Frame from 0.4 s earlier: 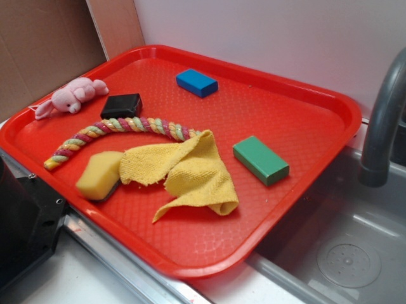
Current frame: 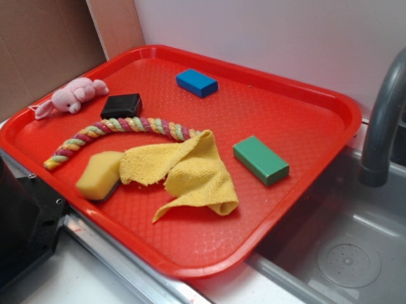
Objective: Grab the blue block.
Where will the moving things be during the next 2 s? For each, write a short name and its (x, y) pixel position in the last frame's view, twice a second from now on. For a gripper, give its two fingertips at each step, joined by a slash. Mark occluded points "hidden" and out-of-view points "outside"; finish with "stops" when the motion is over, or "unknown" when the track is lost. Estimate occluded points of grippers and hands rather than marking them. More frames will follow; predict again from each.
robot's right gripper: outside (99, 27)/(146, 33) (165, 62)/(210, 51) (171, 82)/(212, 73) (176, 90)/(211, 83)

